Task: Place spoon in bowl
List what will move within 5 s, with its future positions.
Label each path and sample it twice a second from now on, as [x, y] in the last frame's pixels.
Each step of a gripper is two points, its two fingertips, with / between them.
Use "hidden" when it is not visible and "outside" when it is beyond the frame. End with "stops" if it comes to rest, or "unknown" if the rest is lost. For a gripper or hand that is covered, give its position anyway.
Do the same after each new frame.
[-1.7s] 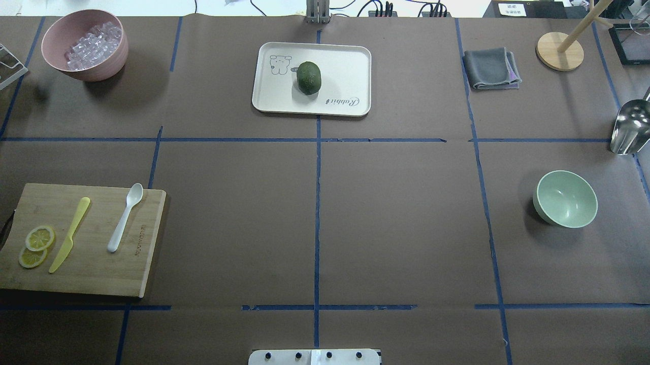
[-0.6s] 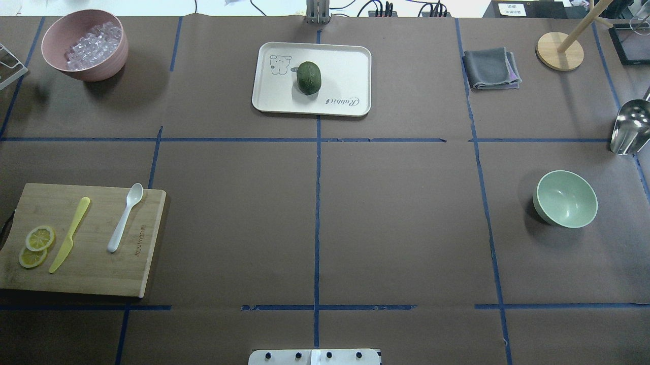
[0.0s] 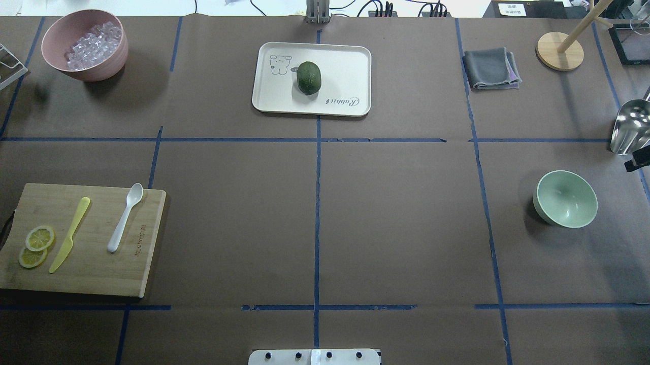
light green bowl: [566, 199] [566, 199] [558, 195] [538, 189] [447, 169] [402, 172] [357, 175] [318, 178] stops
robot's left gripper: outside outside outside outside outside outside outside outside outside [27, 170]/[58, 174] [91, 188]/[124, 198]
robot's right gripper: [630, 169]/outside [584, 186]/[618, 188] [575, 196]/[595, 197] [562, 191]/[564, 191] [469, 177]/[470, 177] [371, 187]/[373, 188] [348, 183]/[349, 184] [343, 183]/[347, 184] [340, 164]/[363, 172] [439, 83]/[475, 106] [529, 75]/[564, 93]

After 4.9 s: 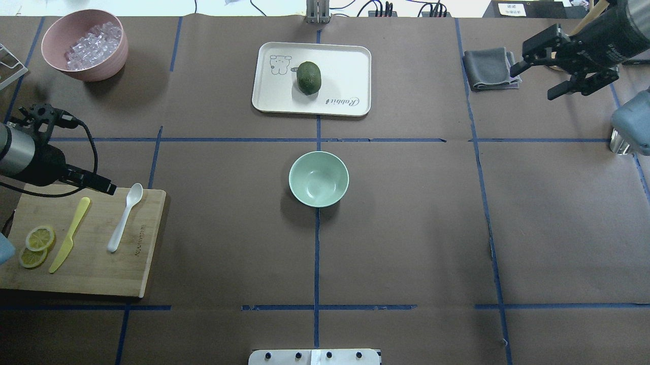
white plastic spoon: [126, 215] [126, 215] [126, 215] [126, 215] [126, 215] [128, 214] [139, 210] [225, 195] [290, 194] [313, 193] [316, 193]
robot's left gripper: [82, 182]/[115, 192] [101, 197]/[133, 210] [105, 202]/[136, 215] [108, 205]/[135, 217] [116, 209]/[139, 220] [122, 212]/[137, 219] [141, 209]/[146, 211] [224, 195]/[229, 196] [298, 193]/[304, 194] [312, 192]/[318, 193] [309, 188]/[321, 190]
robot's right gripper: [513, 75]/[547, 95] [542, 82]/[578, 94] [539, 93]/[576, 102] [539, 94]/[576, 104] [539, 95]/[576, 104] [539, 95]/[576, 104] [539, 95]/[576, 104] [539, 95]/[575, 104] [537, 95]/[574, 104] [536, 97]/[573, 106] [531, 103]/[568, 112]

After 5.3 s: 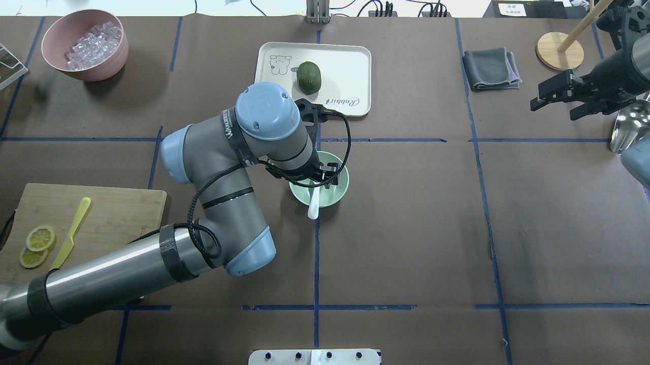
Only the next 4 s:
robot's left gripper: [298, 181]/[324, 184] [218, 159]/[253, 160] [92, 140]/[123, 148] outside outside outside outside outside outside
robot's right gripper: [533, 107]/[570, 116] [559, 122]/[597, 128] [608, 139]/[647, 141] outside outside outside stops

